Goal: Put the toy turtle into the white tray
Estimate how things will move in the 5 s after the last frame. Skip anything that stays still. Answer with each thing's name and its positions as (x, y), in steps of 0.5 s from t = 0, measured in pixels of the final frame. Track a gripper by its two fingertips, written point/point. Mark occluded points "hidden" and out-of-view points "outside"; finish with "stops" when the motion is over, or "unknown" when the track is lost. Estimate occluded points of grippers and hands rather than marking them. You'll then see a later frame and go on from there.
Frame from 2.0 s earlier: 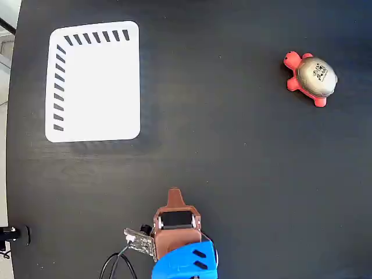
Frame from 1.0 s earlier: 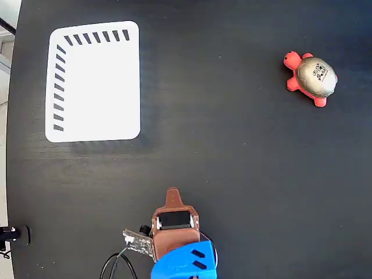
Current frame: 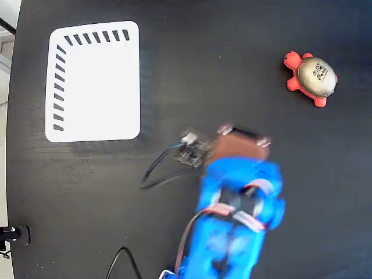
red toy turtle with gold shell: (313, 78) (313, 78) (313, 78) (313, 78) (313, 78) (313, 78) (312, 79) (311, 82) (308, 90) (306, 99) (305, 105)
brown gripper on blue arm: (240, 138)/(239, 142) (295, 103)/(291, 112) (320, 75)/(304, 103) (331, 59)/(306, 100) (333, 60)/(305, 99) (332, 60)/(304, 97) (328, 60)/(303, 95) (326, 65)/(303, 97) (321, 74)/(303, 102) (318, 84)/(302, 110) (316, 90)/(301, 116)

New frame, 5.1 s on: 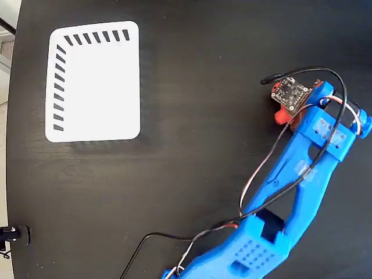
red toy turtle with gold shell: (305, 106) (263, 63) (139, 62) (117, 71) (94, 81) (97, 89) (101, 98) (103, 101) stops
brown gripper on blue arm: (316, 91)/(301, 117) (274, 49)/(263, 80) (145, 41)/(148, 78) (118, 52)/(125, 87) (91, 64)/(103, 96) (87, 58)/(103, 99) (83, 51)/(102, 102) (100, 69)/(116, 113) (130, 101)/(139, 129) (160, 134)/(163, 146) (171, 156)/(171, 161)

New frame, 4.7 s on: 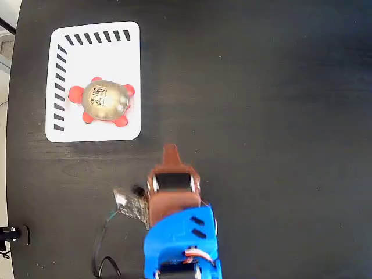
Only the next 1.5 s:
brown gripper on blue arm: (170, 145)/(170, 151) (172, 161)/(172, 166) (174, 177)/(174, 181) (175, 187)/(175, 191)

